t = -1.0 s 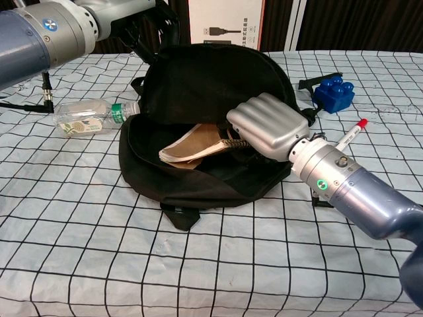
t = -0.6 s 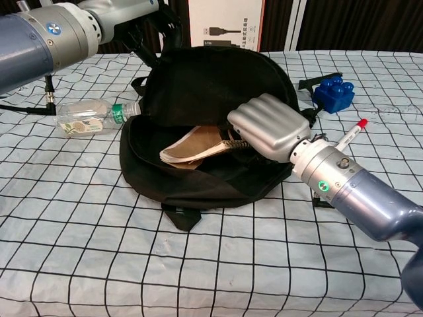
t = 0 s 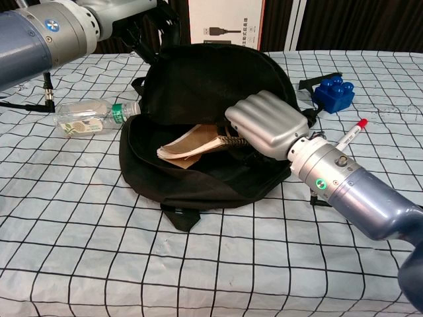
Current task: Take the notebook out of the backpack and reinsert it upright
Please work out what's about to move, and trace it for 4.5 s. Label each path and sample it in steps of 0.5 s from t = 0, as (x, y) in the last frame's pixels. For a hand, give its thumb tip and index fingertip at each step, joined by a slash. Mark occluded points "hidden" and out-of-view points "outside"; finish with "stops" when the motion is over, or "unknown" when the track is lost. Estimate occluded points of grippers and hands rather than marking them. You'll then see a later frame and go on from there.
brown spiral notebook: (207, 134) (208, 128) (211, 115) (276, 81) (353, 37) (399, 11) (363, 10) (283, 28) (245, 71) (259, 111)
black backpack: (211, 129) (210, 124) (211, 121) (213, 126) (215, 131) (216, 135) stops
left robot hand: (163, 69)/(172, 58) (155, 62)/(165, 51) (153, 62)/(161, 51) (152, 66)/(159, 54) (154, 72)/(160, 60) (153, 83)/(164, 67) (115, 93)/(146, 54) (77, 76)/(112, 20) (69, 59)/(101, 2) (73, 55)/(104, 0)
right robot hand: (226, 151)/(219, 128) (228, 137)/(220, 113) (234, 113)/(231, 80) (312, 63)/(316, 32) outside outside outside (262, 13)/(260, 0) (255, 41)/(243, 15) (330, 65)/(327, 10)

